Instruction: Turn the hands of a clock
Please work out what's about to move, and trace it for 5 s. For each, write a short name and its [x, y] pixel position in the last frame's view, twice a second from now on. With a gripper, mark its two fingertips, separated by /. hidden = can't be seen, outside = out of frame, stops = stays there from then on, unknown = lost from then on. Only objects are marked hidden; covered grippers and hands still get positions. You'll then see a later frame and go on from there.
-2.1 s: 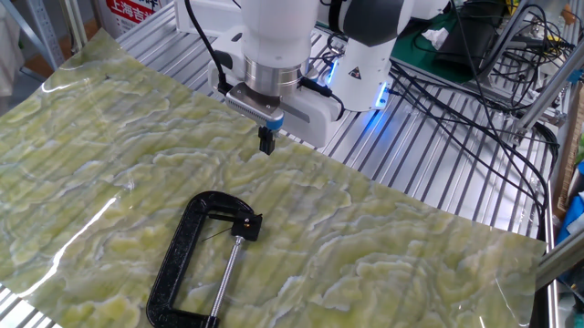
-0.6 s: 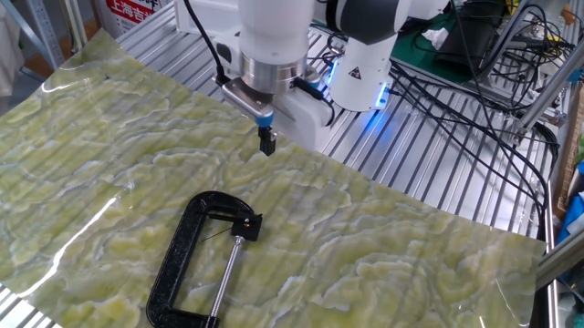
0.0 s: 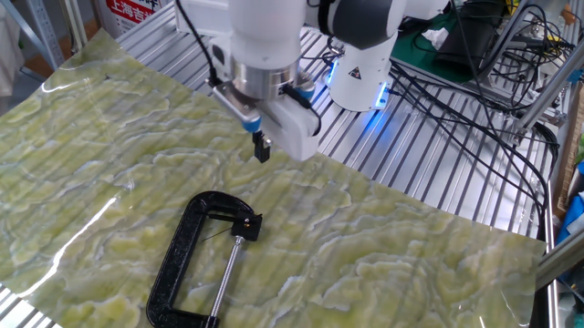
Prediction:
gripper: [261, 160]/[261, 160] [248, 173]/[248, 173] [240, 177]/[240, 177] [239, 178]/[239, 178] [240, 177]/[240, 177] [241, 177]/[241, 177] [231, 184]/[231, 184] [220, 199]/[220, 199] [212, 210]/[212, 210] [207, 219]/[207, 219] [204, 226]/[204, 226]

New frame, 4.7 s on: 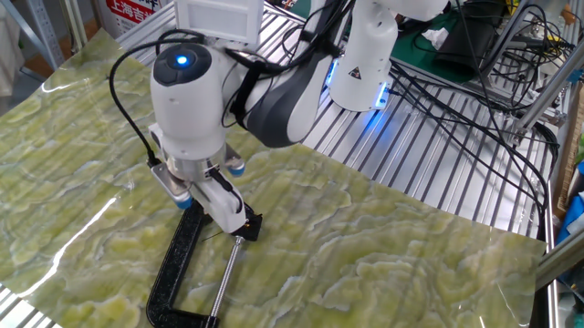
gripper: [206, 221]/[206, 221] [203, 227]/[203, 227] [199, 231]/[199, 231] [197, 230]/[197, 230] [196, 228]/[196, 228] [197, 227]/[197, 227] stops

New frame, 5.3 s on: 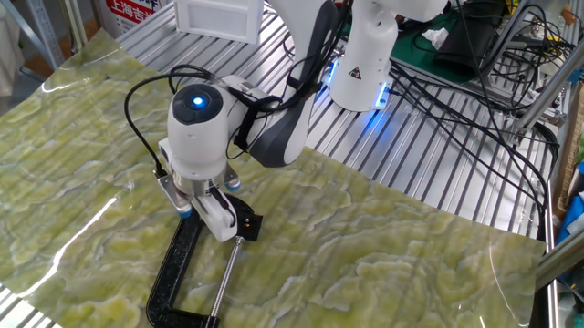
thin clock second hand: [230, 223] [230, 218] [231, 214] [231, 213] [232, 213] stops
gripper: [200, 223]/[200, 223] [198, 220]/[198, 220] [195, 211]/[195, 211] [200, 207]/[200, 207] [203, 200]/[203, 200] [202, 198]/[202, 198] [202, 196]/[202, 196] [203, 201]/[203, 201] [205, 205]/[205, 205] [210, 204]/[210, 204] [212, 200]/[212, 200]

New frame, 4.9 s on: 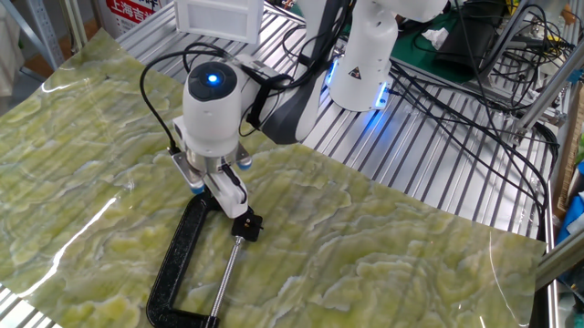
long black clock hand: [233, 208] [235, 206] [238, 204] [241, 203] [244, 202] [244, 202] [244, 202] [245, 202] [246, 202] [249, 202] [252, 202]
short black clock hand: [237, 211] [239, 210] [240, 208] [243, 208] [245, 207] [245, 207] [245, 207] [246, 206] stops
thin clock second hand: [234, 210] [235, 208] [237, 207] [239, 205] [241, 204] [241, 204] [241, 204] [242, 204] [244, 204] stops
gripper: [211, 201]/[211, 201] [217, 194]/[217, 194] [221, 189]/[221, 189] [227, 184]/[227, 184] [235, 181]/[235, 181] [232, 182]/[232, 182] [229, 186]/[229, 186] [232, 187]/[232, 187] [237, 184]/[237, 184] [245, 183]/[245, 183] [249, 183]/[249, 183]

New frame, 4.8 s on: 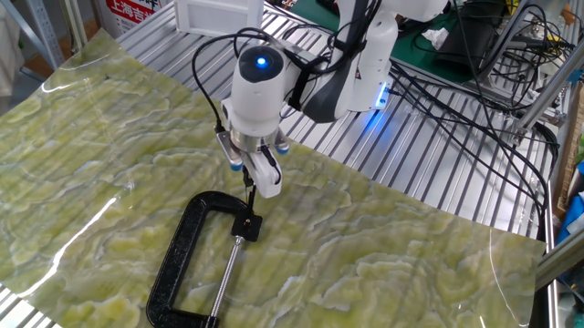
long black clock hand: [251, 202] [253, 202] [253, 202] [253, 202] [254, 202] [254, 202] [255, 203] [257, 203] [260, 203] [262, 205] [267, 209]
thin clock second hand: [247, 203] [249, 203] [249, 203] [249, 203] [250, 203] [250, 203] [252, 203] [254, 204] [257, 204] [259, 205] [263, 208]
gripper: [248, 183]/[248, 183] [252, 182]/[252, 182] [253, 183]/[253, 183] [254, 182]/[254, 182] [254, 182]/[254, 182] [254, 182]/[254, 182] [254, 182]/[254, 182] [258, 183]/[258, 183] [267, 187]/[267, 187] [271, 188]/[271, 188] [282, 193]/[282, 193]

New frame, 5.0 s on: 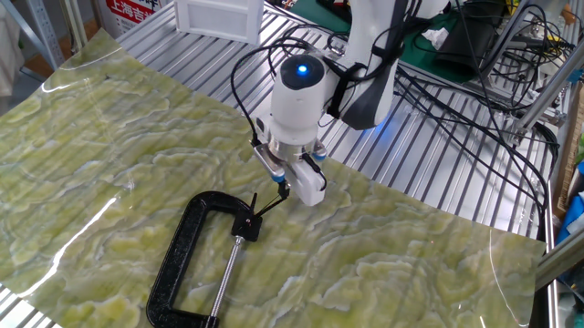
long black clock hand: [267, 209] [269, 210] [270, 213] [270, 213] [270, 212] [270, 212] [270, 212] [270, 212] [272, 214] [273, 223] [272, 227]
thin clock second hand: [263, 208] [266, 211] [266, 214] [266, 214] [266, 213] [266, 213] [266, 213] [266, 213] [267, 215] [267, 222] [267, 226]
gripper: [282, 193]/[282, 193] [288, 200]/[288, 200] [289, 203]/[289, 203] [289, 205]/[289, 205] [295, 201]/[295, 201] [305, 194]/[305, 194] [290, 188]/[290, 188] [280, 200]/[280, 200] [281, 207]/[281, 207] [286, 220]/[286, 220] [284, 228]/[284, 228]

